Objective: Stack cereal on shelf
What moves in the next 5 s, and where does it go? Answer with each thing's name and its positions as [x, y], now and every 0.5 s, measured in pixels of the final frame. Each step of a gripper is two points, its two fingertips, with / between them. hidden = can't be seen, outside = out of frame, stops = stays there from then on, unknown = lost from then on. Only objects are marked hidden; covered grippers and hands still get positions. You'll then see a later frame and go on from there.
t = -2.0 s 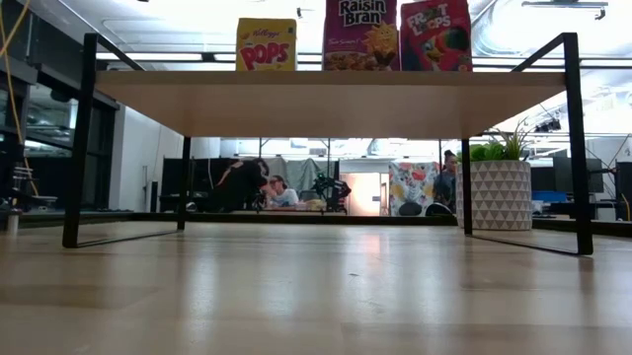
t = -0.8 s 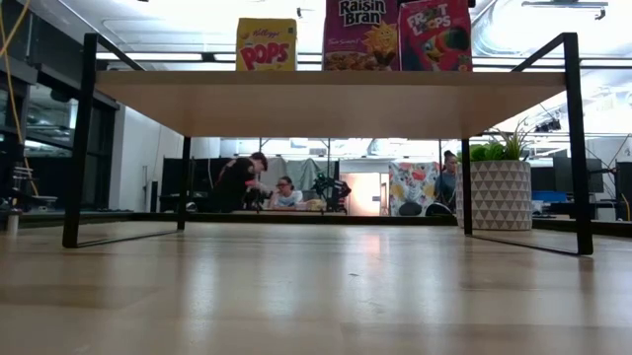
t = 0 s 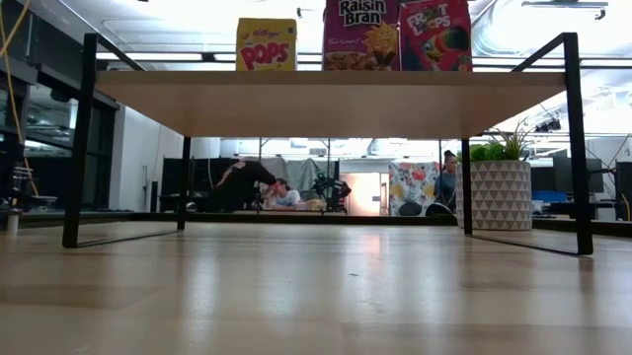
red Froot Loops cereal box: [436, 39] [436, 39] [436, 36] [438, 29] [440, 26] [440, 25] [438, 29] stops
robot's right gripper: [412, 97]/[412, 97] [413, 89]/[413, 89] [415, 85]/[415, 85] [417, 80]/[417, 80] [419, 75]/[419, 75] [420, 70]/[420, 70] [416, 82]/[416, 82] [391, 58]/[391, 58] outside outside outside

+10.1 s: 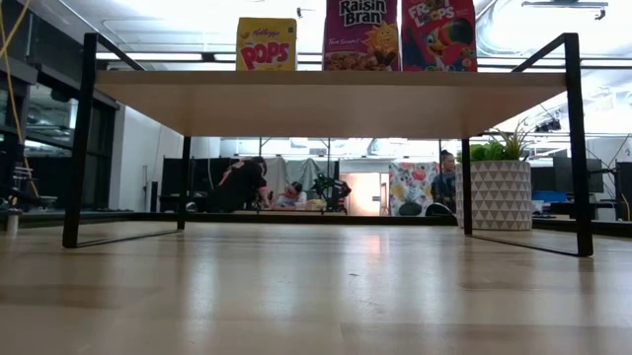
yellow Corn Pops cereal box: hidden [256, 0] [240, 16] [240, 23] [232, 29] [248, 27] [264, 29] stops
robot's left gripper: outside outside outside outside [243, 7]/outside [258, 5]/outside [269, 4]/outside outside outside outside outside

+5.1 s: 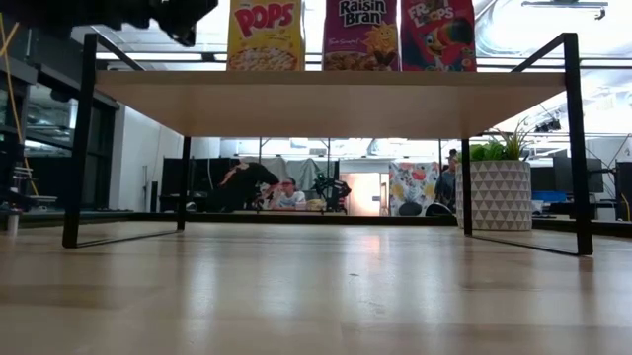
robot's left gripper: outside outside outside [147, 12]/[147, 12] [149, 31]/[149, 31] [147, 53]/[147, 53] stops
robot's right gripper: outside outside outside outside outside outside outside outside [498, 3]/[498, 3] [486, 35]/[486, 35] [489, 66]/[489, 66]

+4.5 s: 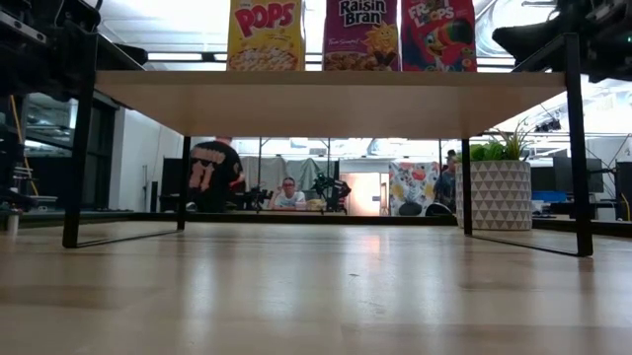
robot's right gripper: [486, 37]/[486, 37] [489, 69]/[489, 69] [492, 94]/[492, 94] [490, 82]/[490, 82] stops

